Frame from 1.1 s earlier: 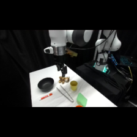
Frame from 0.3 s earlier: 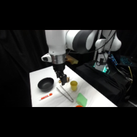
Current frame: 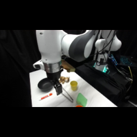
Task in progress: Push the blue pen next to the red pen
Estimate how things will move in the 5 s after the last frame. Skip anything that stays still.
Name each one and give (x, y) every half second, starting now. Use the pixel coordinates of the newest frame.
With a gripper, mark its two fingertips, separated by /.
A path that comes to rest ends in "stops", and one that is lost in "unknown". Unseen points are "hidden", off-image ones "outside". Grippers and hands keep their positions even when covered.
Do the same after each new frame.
red marker pen: (46, 97) hidden hidden hidden hidden hidden hidden (45, 94) stops
black robot gripper: (58, 95)/(54, 86) outside outside outside outside outside outside (39, 107)/(38, 103) (39, 107)/(37, 104) (44, 101)/(42, 98) (53, 93)/(52, 90)

